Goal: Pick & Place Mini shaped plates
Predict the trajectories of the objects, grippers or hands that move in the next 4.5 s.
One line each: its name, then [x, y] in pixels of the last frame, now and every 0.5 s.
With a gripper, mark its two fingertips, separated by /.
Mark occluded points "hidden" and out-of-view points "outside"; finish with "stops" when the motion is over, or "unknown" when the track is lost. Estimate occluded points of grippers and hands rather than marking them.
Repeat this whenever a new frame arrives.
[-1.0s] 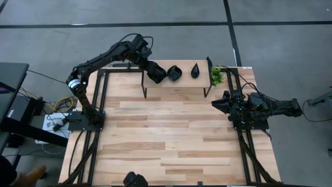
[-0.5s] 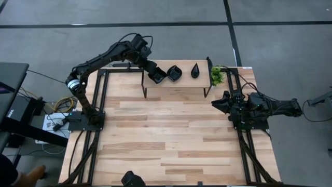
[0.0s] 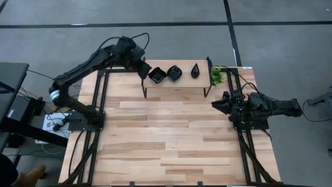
robot's left gripper: [150, 66]/[152, 68] [142, 85]/[142, 87] [137, 99]/[137, 102] [126, 103]/[125, 106] [124, 106]/[123, 110] stops

